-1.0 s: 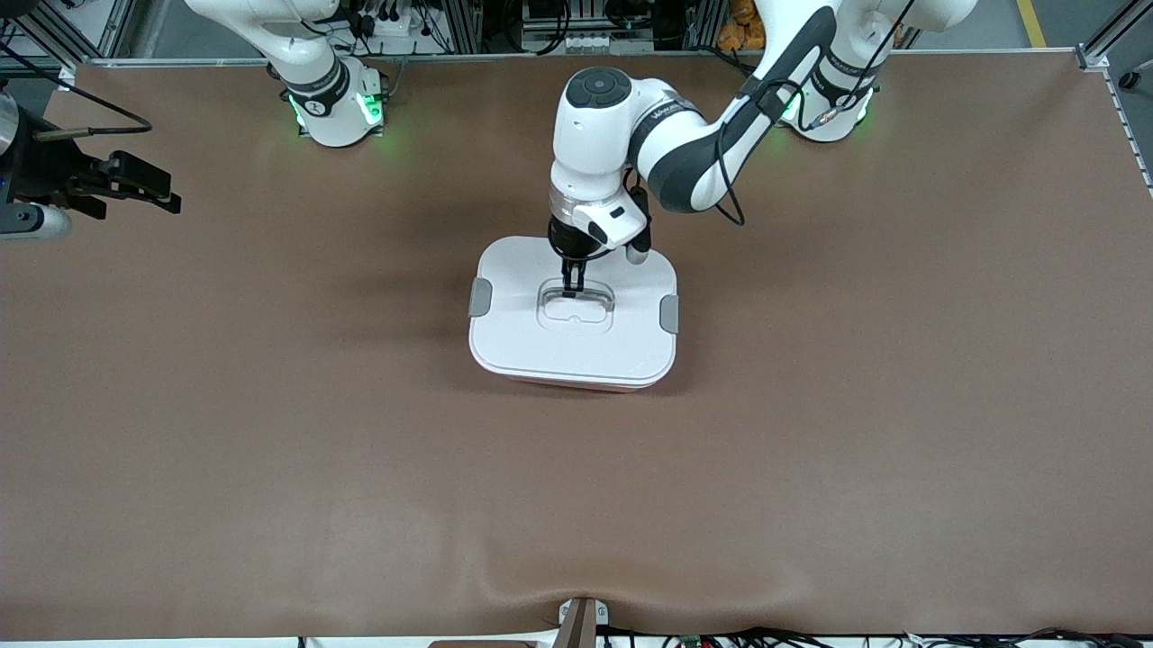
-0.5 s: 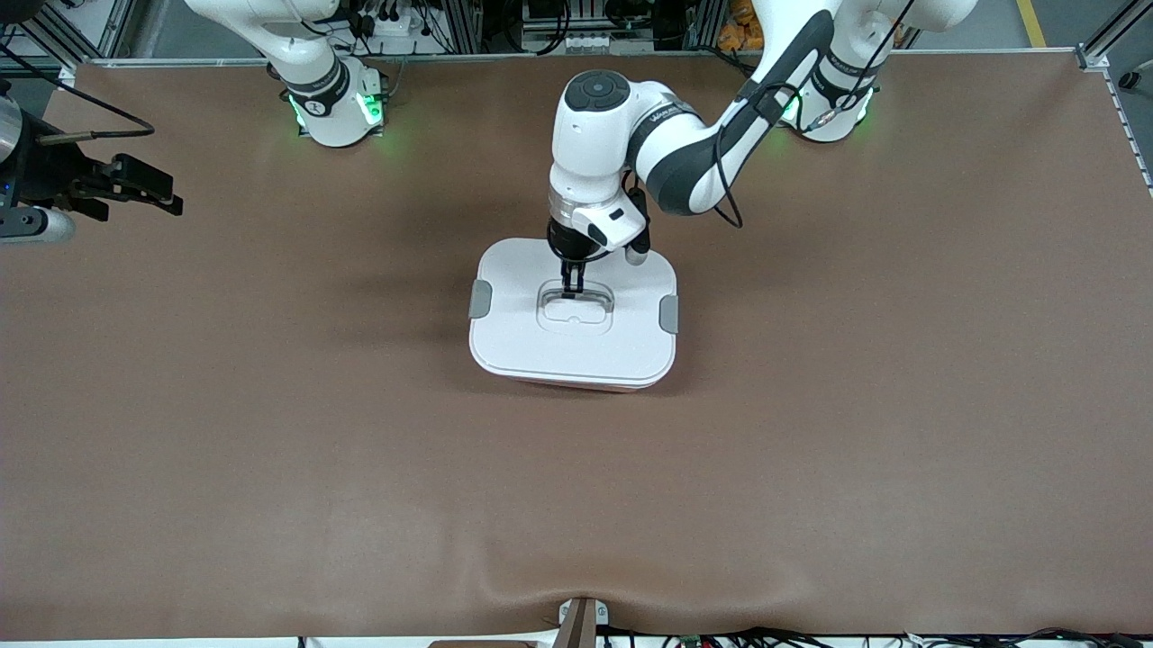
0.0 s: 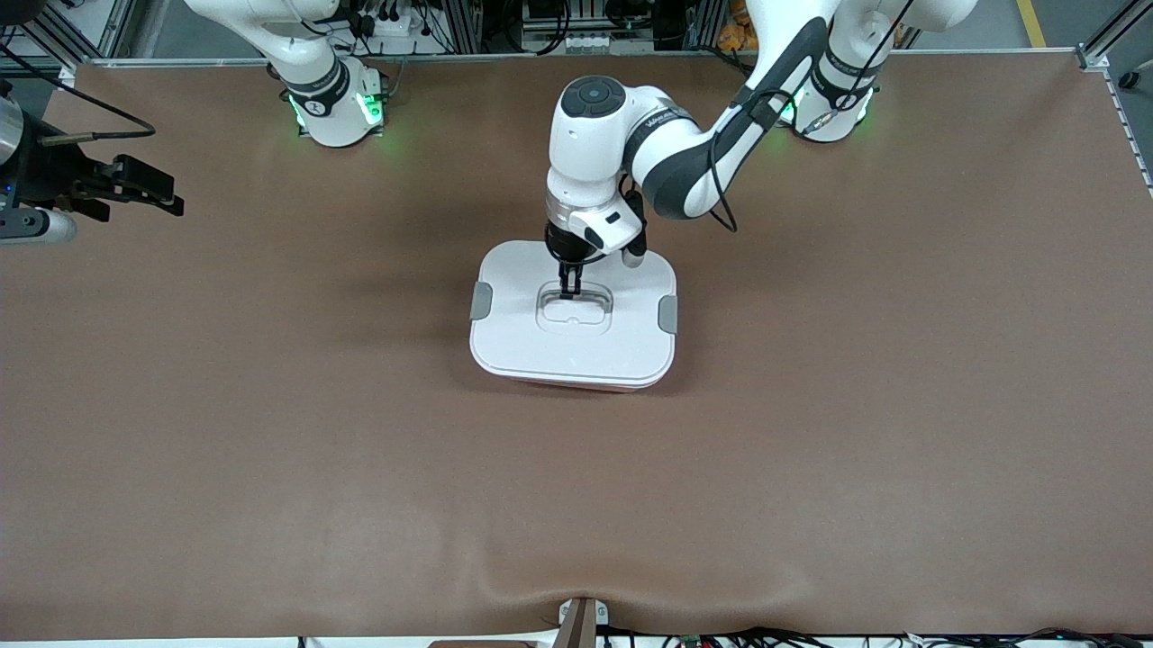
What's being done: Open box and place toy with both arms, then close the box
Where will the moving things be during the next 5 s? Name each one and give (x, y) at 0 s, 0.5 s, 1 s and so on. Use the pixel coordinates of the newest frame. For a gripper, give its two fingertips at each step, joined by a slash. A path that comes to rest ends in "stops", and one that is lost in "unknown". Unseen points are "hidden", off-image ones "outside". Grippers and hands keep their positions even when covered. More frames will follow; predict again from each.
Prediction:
robot's left gripper: (564, 296)/(564, 293) (563, 296)/(563, 293) (563, 296)/(563, 293) (563, 296)/(563, 293) (562, 296)/(562, 293) (562, 296)/(562, 293) (562, 297)/(562, 294) (562, 303)/(564, 288) (563, 315)/(569, 272) (583, 319)/(586, 273) (645, 330)/(659, 280)

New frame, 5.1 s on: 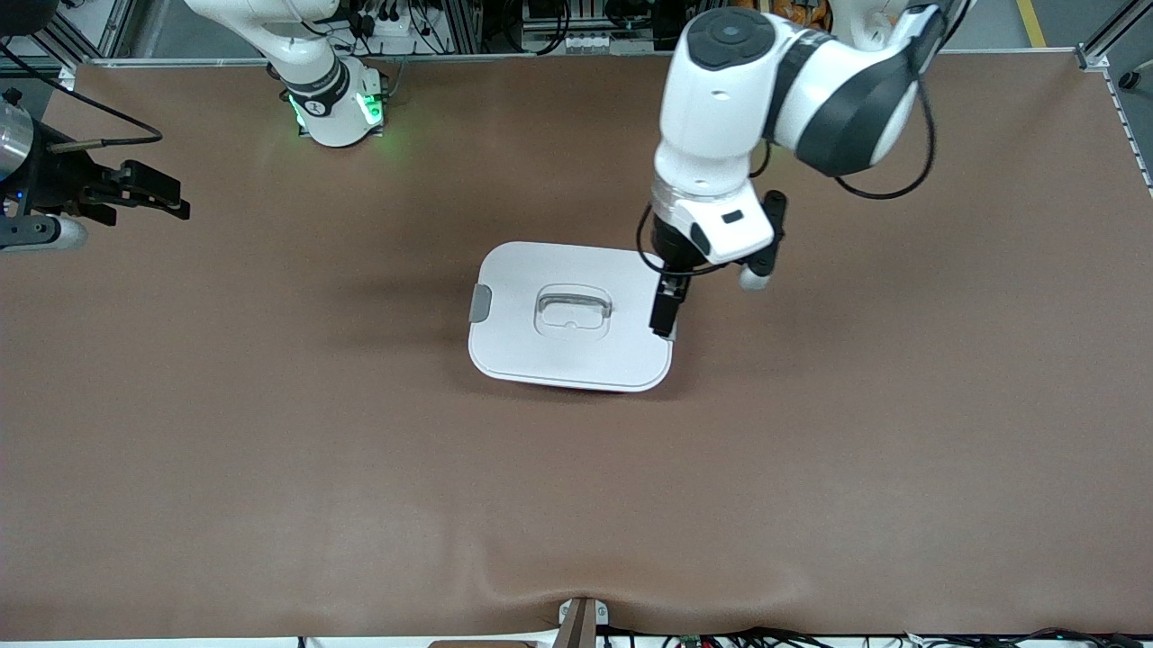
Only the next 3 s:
robot's left gripper: (658, 332)/(674, 281) (758, 337)/(796, 291) (858, 326)/(911, 288) (952, 281)/(1024, 258) (960, 242)/(1036, 229) (954, 208)/(1029, 197) (953, 200)/(1029, 189)

